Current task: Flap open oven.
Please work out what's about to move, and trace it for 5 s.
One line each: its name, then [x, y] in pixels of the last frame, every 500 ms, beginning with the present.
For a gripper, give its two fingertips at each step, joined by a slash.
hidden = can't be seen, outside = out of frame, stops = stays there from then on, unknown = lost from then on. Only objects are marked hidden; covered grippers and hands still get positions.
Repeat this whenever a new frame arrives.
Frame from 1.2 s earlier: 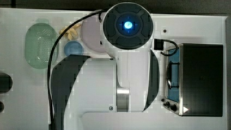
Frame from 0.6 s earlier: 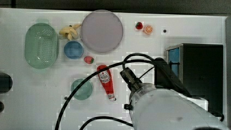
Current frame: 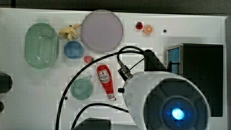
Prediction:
blue oven door with black handle: [173, 75] [173, 75] [173, 75] [173, 75] [173, 75] [173, 75] [173, 75] [169, 75] [162, 74] [155, 74] [153, 74]
gripper: [137, 90]/[129, 80] [141, 95]/[134, 88] [174, 91]/[166, 88] [187, 85]/[180, 84] [182, 81]/[175, 80] [181, 79]/[174, 78] [180, 78]/[174, 77] [174, 77]/[168, 77] [156, 74]/[151, 74] [144, 75]/[139, 76] [140, 77]/[136, 77]

